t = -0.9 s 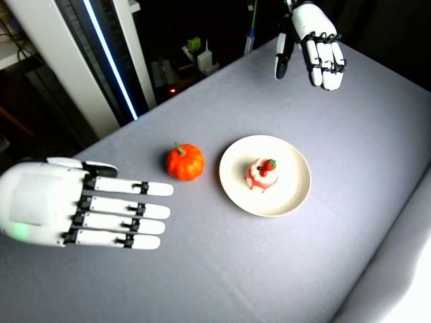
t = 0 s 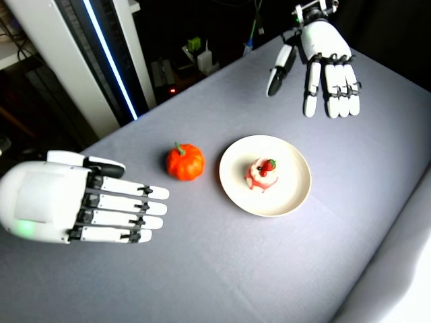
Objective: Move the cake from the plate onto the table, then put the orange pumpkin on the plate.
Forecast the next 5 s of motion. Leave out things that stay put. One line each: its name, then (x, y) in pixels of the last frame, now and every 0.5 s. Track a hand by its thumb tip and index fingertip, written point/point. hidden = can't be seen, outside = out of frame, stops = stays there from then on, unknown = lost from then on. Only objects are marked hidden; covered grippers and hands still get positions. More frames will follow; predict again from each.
small red and white strawberry cake: (261, 175) (261, 175) (261, 175) (261, 175) (261, 169) (274, 151) (293, 115) stops
left robot hand: (123, 171)/(168, 194) (123, 178)/(164, 197) (121, 187)/(163, 209) (119, 189)/(158, 209) (119, 189)/(156, 209) (120, 190)/(156, 208) (123, 178)/(159, 191) (124, 168)/(161, 182) (131, 159)/(172, 168) (168, 137)/(216, 125) (181, 148)/(212, 142)
right robot hand: (270, 94)/(308, 115) (254, 122)/(281, 157) (241, 137)/(267, 182) (251, 148)/(265, 190) (254, 154)/(265, 185) (265, 141)/(278, 167) (284, 105)/(297, 131) (278, 103)/(300, 127) (265, 88)/(307, 111) (265, 70)/(325, 75) (270, 65)/(328, 64)

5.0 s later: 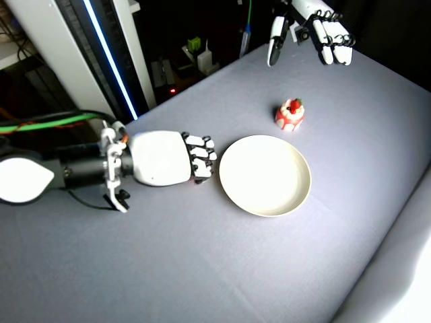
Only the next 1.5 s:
left robot hand: (182, 149)/(211, 144) (184, 151)/(205, 150) (224, 150)/(241, 147) (264, 149)/(277, 144)

